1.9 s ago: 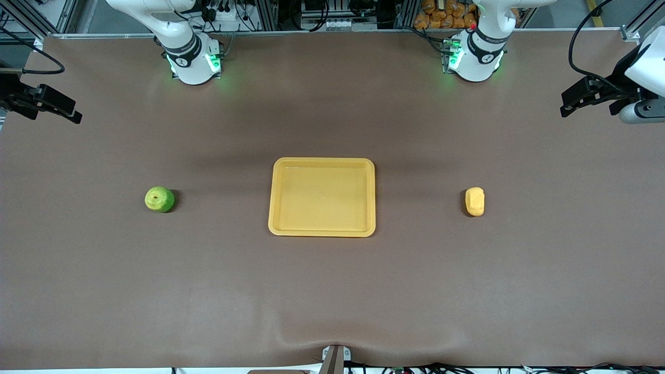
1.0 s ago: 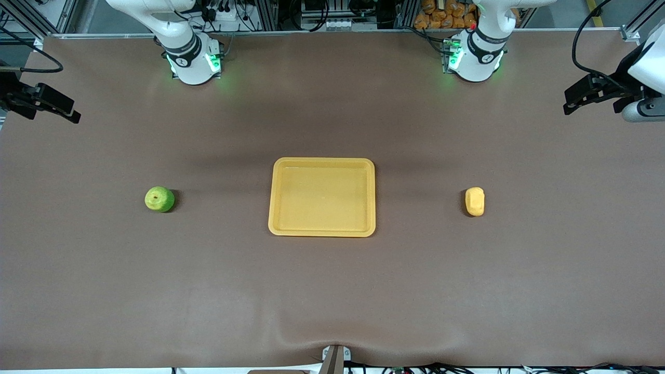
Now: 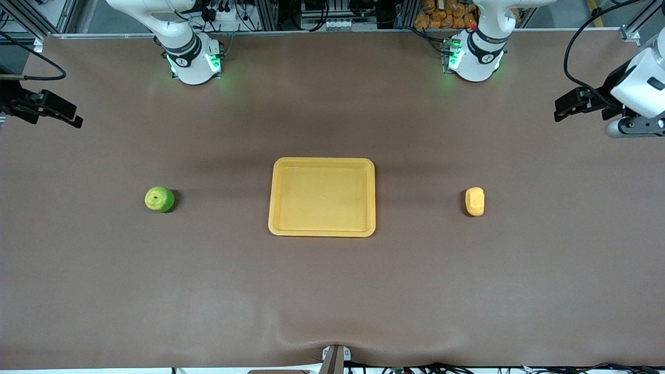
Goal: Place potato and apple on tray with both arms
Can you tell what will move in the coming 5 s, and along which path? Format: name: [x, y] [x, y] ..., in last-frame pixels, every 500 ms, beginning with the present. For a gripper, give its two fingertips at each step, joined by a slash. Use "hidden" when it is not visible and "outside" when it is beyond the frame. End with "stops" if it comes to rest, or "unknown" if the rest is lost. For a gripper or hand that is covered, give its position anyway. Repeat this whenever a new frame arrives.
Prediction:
robot's left gripper: [561, 121]/[606, 119] [550, 131]/[593, 129] [540, 143]/[582, 141] [528, 151]/[568, 151] [520, 159]/[558, 160] [512, 165]/[548, 166] [501, 170]/[536, 172] [492, 182]/[524, 184] [479, 195]/[509, 196] [471, 203]/[499, 204] [469, 203]/[492, 203]
robot's right gripper: [39, 120]/[80, 124] [38, 121]/[79, 125] [41, 124]/[81, 128] [43, 130]/[83, 134] [45, 131]/[85, 135] [50, 134]/[90, 137] [51, 135]/[91, 139] [51, 135]/[91, 139] [53, 136]/[92, 140] [63, 154]/[100, 158] [72, 167]/[108, 171]

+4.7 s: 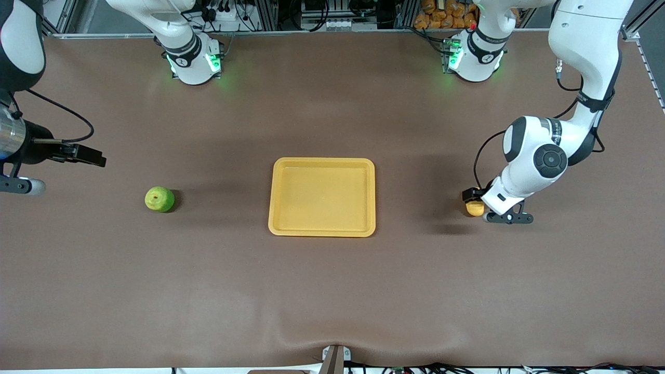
yellow potato: [475, 202] [474, 203] [474, 204] [470, 203] [461, 198] hidden hidden hidden hidden hidden [359, 187]
robot's left gripper: [469, 203]/[497, 204] [469, 203]/[489, 203] [470, 206]/[485, 206] [465, 205]/[480, 206] [447, 196]/[463, 198] [402, 185]/[418, 189] [369, 181]/[384, 184] [355, 180]/[371, 181] [352, 183]/[367, 183] [351, 186]/[365, 186] [351, 188]/[365, 189]
robot's right gripper: [66, 158]/[103, 162] [83, 177]/[117, 182] [92, 187]/[124, 192] [104, 195]/[134, 200] [123, 212]/[152, 213] [131, 210]/[158, 211] [137, 201]/[163, 202] [144, 200]/[170, 202] [148, 199]/[169, 201] [146, 200]/[167, 199] [150, 203]/[173, 197]

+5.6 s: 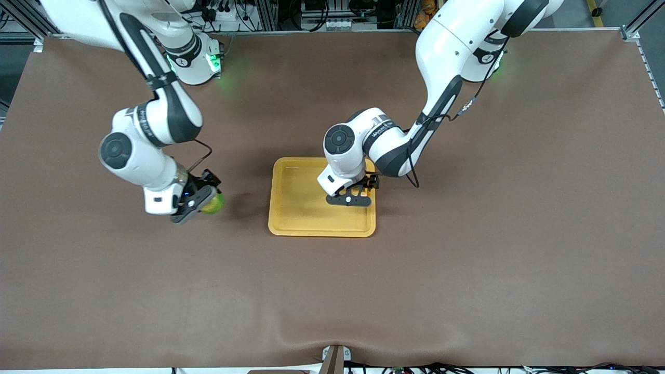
green apple: [211, 202] [239, 205] [273, 205] [281, 202] [286, 199] stops
robot's left gripper: [344, 189]/[370, 190] [357, 199]/[388, 199] [395, 203]/[429, 199] [439, 204]/[477, 198] [470, 199]/[510, 190] [504, 186]/[546, 181] [533, 173]/[577, 170] [555, 148]/[601, 147] [562, 114]/[609, 113] [572, 101]/[620, 98] [571, 101]/[619, 98]
robot's right gripper: [198, 209]/[217, 192] [232, 215]/[242, 192] [269, 213]/[272, 190] [278, 210]/[279, 188] [285, 207]/[286, 185] [285, 209]/[286, 184] [283, 211]/[283, 185] [260, 205]/[268, 178] [201, 213]/[223, 188] [118, 196]/[152, 181] [85, 155]/[121, 154]

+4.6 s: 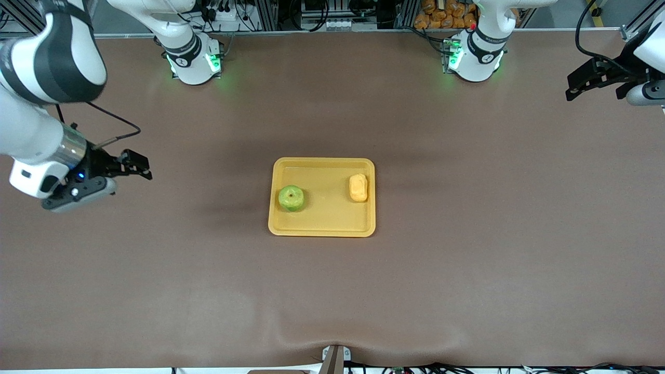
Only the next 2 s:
robot's right gripper: [115, 191]/[149, 177] [79, 151]/[116, 151] [48, 131]/[86, 134] stops

